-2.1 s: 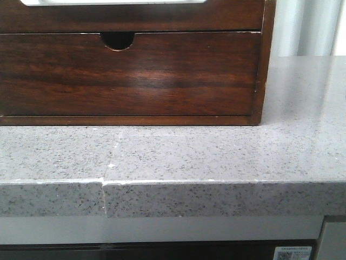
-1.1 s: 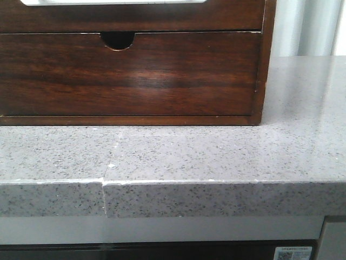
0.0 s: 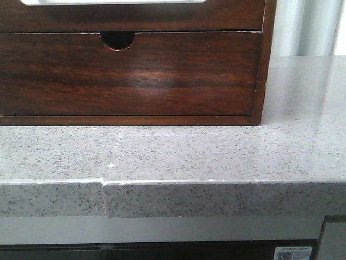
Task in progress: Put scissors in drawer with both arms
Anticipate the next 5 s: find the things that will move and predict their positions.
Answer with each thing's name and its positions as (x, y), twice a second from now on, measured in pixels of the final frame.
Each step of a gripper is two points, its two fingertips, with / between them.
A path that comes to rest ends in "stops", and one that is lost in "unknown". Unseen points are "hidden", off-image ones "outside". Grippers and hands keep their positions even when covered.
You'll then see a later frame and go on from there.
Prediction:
dark wooden drawer with white panel: (130, 16) (130, 16) (130, 16) (130, 16) (130, 16) (130, 16) (130, 16) (130, 16) (132, 16) (141, 20) (150, 24)
left gripper: outside outside outside outside outside outside (26, 10)/(21, 1) (47, 10)/(40, 1) (64, 10)/(55, 1) outside outside

